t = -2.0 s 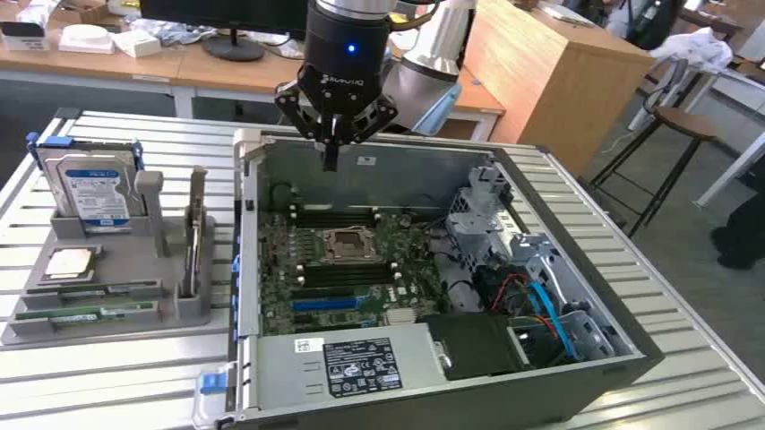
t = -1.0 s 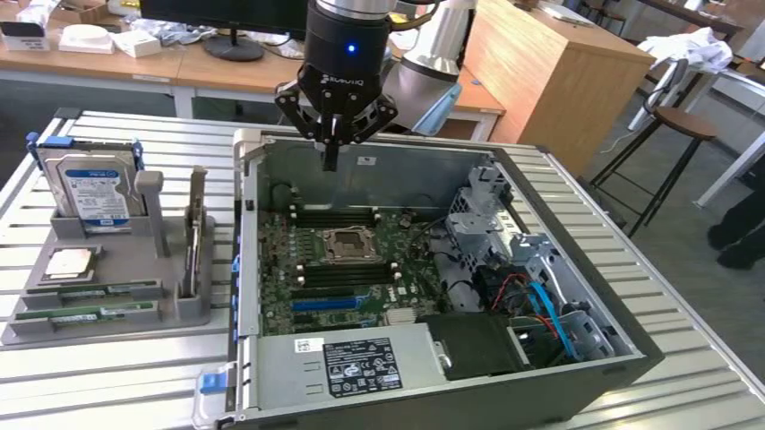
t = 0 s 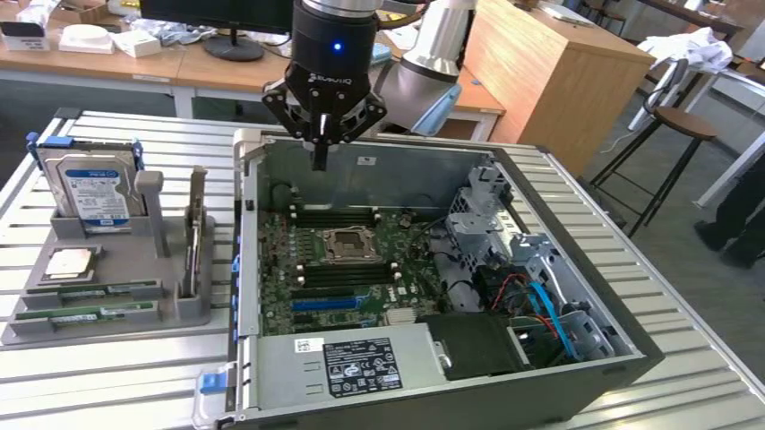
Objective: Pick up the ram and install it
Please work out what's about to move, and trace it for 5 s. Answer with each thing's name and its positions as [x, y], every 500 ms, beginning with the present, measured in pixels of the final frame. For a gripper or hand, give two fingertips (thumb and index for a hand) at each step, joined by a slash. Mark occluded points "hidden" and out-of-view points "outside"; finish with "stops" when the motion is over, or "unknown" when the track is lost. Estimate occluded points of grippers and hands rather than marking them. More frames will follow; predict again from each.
gripper: [319, 166]/[319, 166] [309, 165]/[309, 165] [298, 165]/[298, 165] [288, 165]/[288, 165] [278, 164]/[278, 164] [269, 164]/[269, 164] [257, 164]/[257, 164] [247, 163]/[247, 163] [238, 163]/[237, 163] [226, 162]/[225, 162] [216, 162]/[215, 162]

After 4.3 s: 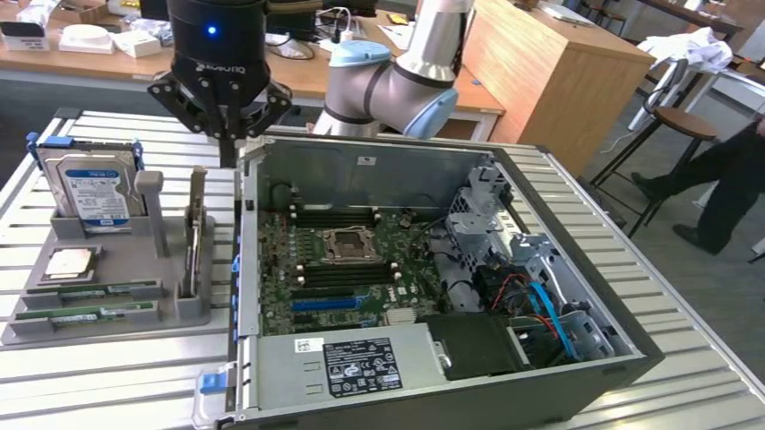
stool with wooden seat: [654, 167] [654, 167] [654, 167] [654, 167] [654, 167] [654, 167] [653, 167] [649, 166] [645, 165] [641, 154] [638, 137]
human hand: outside outside outside [695, 77]/[689, 85] [692, 53]/[683, 55] [683, 54]/[675, 60] [674, 58]/[670, 69] [669, 58]/[666, 69] [664, 58]/[661, 68] [670, 52]/[668, 62] [685, 44]/[683, 53]
gripper: [230, 163]/[229, 163] [220, 162]/[219, 162] [209, 162]/[209, 162] [199, 161]/[199, 161] [188, 161]/[187, 161] [176, 161]/[176, 161] [165, 160]/[165, 160] [155, 160]/[154, 160] [144, 160]/[144, 160] [134, 159]/[134, 159] [123, 159]/[123, 159]

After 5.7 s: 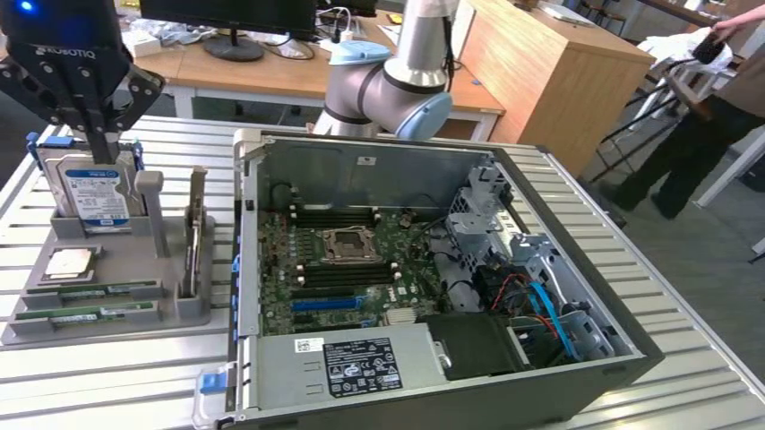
stool with wooden seat: [648, 121] [665, 110] [678, 118] [684, 125] [685, 129] [687, 130] [689, 131] [692, 132] [697, 134] [700, 134] [703, 135]
human hand: [712, 31]/[710, 41] [744, 29]/[740, 36] outside outside outside outside [688, 57]/[683, 66] [716, 82]/[712, 92] [686, 103]/[681, 113] [703, 111]/[700, 121] outside
gripper: [108, 158]/[108, 158] [85, 158]/[84, 158] [77, 157]/[77, 157] [77, 157]/[76, 157] [77, 157]/[76, 157] [76, 159]/[76, 159] [74, 162]/[74, 162] stops

